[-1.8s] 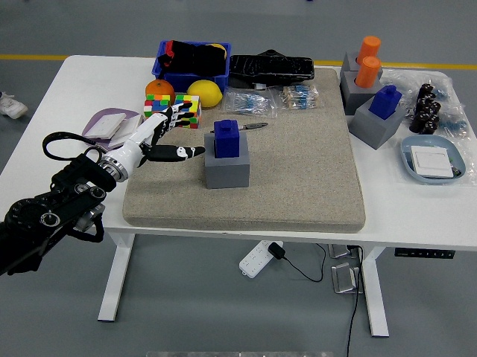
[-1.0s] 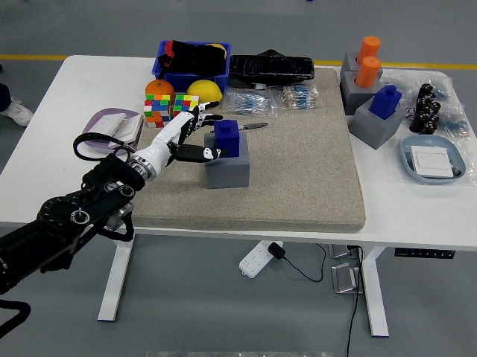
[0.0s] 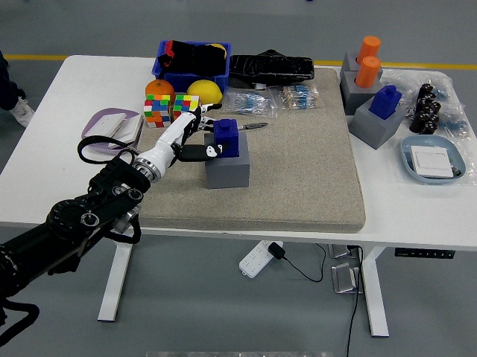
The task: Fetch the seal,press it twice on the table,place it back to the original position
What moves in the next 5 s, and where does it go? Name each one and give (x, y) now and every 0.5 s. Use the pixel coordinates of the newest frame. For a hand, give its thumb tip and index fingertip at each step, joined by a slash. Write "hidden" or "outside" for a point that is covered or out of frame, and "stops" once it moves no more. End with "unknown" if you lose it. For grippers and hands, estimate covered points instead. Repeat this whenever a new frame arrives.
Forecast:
blue square seal: (227, 138) (220, 126) (206, 118) (164, 125) (155, 148) (153, 155) (154, 141) (193, 118) (219, 129) (227, 138) (225, 139)
black and white robot hand: (228, 145)/(221, 106) (222, 132)/(214, 94) (207, 122)/(197, 86) (167, 128)/(154, 95) (157, 151)/(144, 120) (155, 157)/(142, 128) (157, 145)/(143, 115) (194, 124)/(183, 88) (220, 135)/(215, 99) (229, 144)/(226, 108) (227, 145)/(224, 110)

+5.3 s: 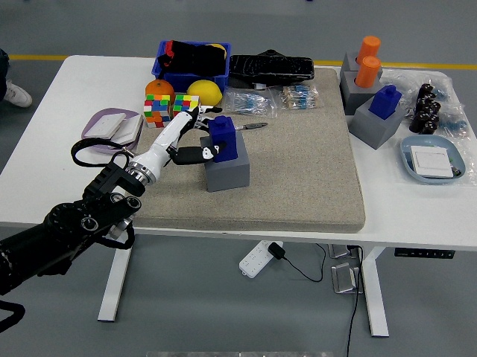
black and white robot hand: (225, 144)/(221, 110) (226, 142)/(222, 107) (230, 143)/(225, 108) (229, 143)/(225, 107) (228, 144)/(224, 108) (231, 146)/(226, 109) (229, 143)/(224, 106) (227, 147)/(223, 110) (229, 149)/(224, 112) (229, 151)/(225, 116) (230, 165)/(222, 116)

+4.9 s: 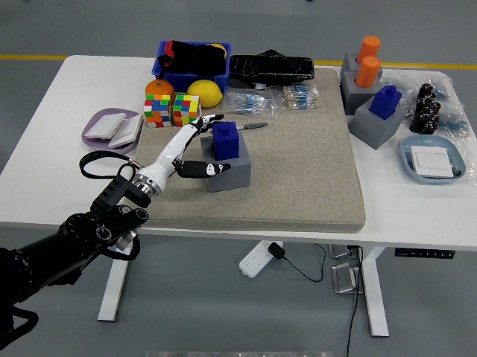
black and white robot hand: (230, 166)/(223, 117) (234, 161)/(217, 111) (215, 140)/(195, 98) (179, 118)/(155, 79) (154, 100)/(126, 64) (135, 98)/(106, 63) (130, 100)/(102, 66) (133, 108)/(105, 73) (130, 96)/(101, 61) (124, 91)/(95, 55) (127, 95)/(98, 60)

